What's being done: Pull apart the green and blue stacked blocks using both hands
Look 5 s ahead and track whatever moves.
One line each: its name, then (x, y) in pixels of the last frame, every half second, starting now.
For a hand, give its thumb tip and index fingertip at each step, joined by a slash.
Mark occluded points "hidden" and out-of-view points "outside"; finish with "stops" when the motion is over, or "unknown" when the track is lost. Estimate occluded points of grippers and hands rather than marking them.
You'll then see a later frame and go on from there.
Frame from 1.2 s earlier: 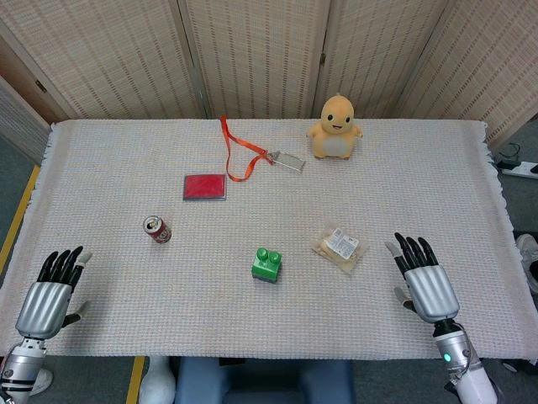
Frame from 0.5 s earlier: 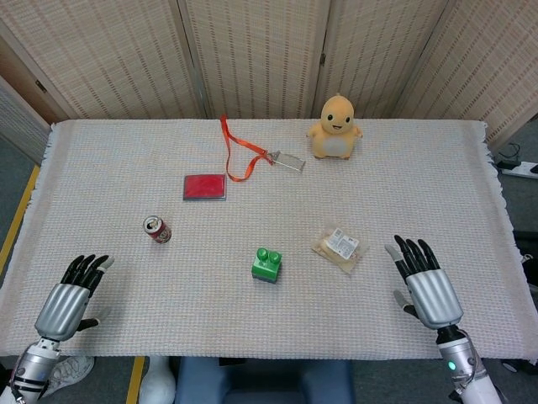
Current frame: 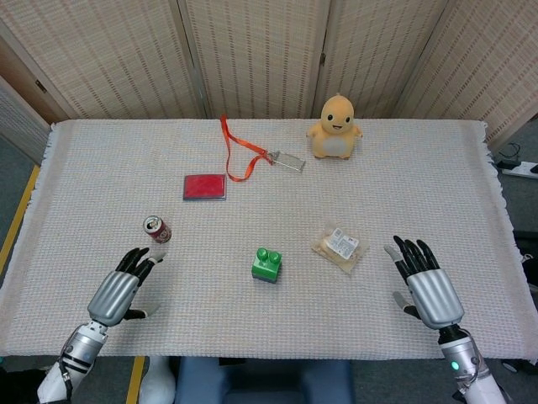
green block: (266, 264) (266, 264) (266, 264) (266, 264) (266, 264) (266, 265) (266, 266) (264, 266) (258, 262) (250, 256) (246, 250)
blue block: (266, 270) (266, 270) (266, 270) (266, 270) (266, 270) (266, 270) (266, 271) (264, 271) (259, 267) (254, 260) (250, 255)
left robot hand: (159, 305)/(165, 252) (195, 286)/(195, 235) (216, 282)/(217, 231) (242, 282)/(244, 231) (254, 282)/(256, 232) (261, 282)/(263, 232) (264, 281)/(265, 235) (263, 281)/(263, 244) (256, 278)/(256, 245) (249, 273)/(249, 239) (246, 267)/(244, 234)
right robot hand: (394, 292)/(384, 246) (396, 290)/(387, 243) (398, 287)/(391, 241) (397, 289)/(388, 242) (399, 288)/(389, 241) (398, 289)/(389, 241) (399, 288)/(390, 241) (395, 288)/(386, 242) (372, 291)/(363, 243) (334, 290)/(326, 241) (297, 278)/(290, 232)

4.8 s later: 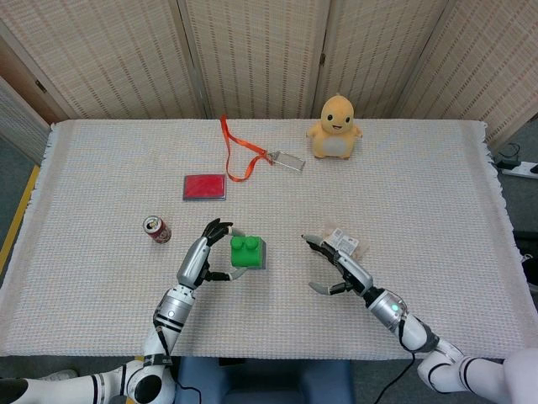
green block: (246, 252) (245, 248) (247, 248) (248, 250) (248, 250) (246, 247) (236, 241) (214, 240) (199, 247) (202, 255) (203, 258)
blue block: (250, 256) (250, 253) (252, 253) (254, 255) (255, 255) (256, 254) (263, 254) (275, 254) (303, 252) (301, 261) (303, 254)
left robot hand: (246, 268)/(245, 235) (245, 266)/(243, 232) (246, 266)/(244, 232) (248, 267)/(246, 233) (247, 268)/(246, 234) (245, 265)/(244, 231) (235, 259)/(233, 225) (214, 257)/(211, 225) (199, 262)/(198, 231) (203, 269)/(199, 240) (206, 274)/(201, 226)
right robot hand: (309, 284)/(303, 237) (277, 270)/(271, 226) (265, 272)/(257, 230) (258, 273)/(257, 235) (256, 271)/(257, 235) (259, 268)/(259, 235) (268, 269)/(265, 237) (283, 269)/(273, 237) (312, 267)/(299, 236) (310, 274)/(297, 245) (319, 275)/(303, 234)

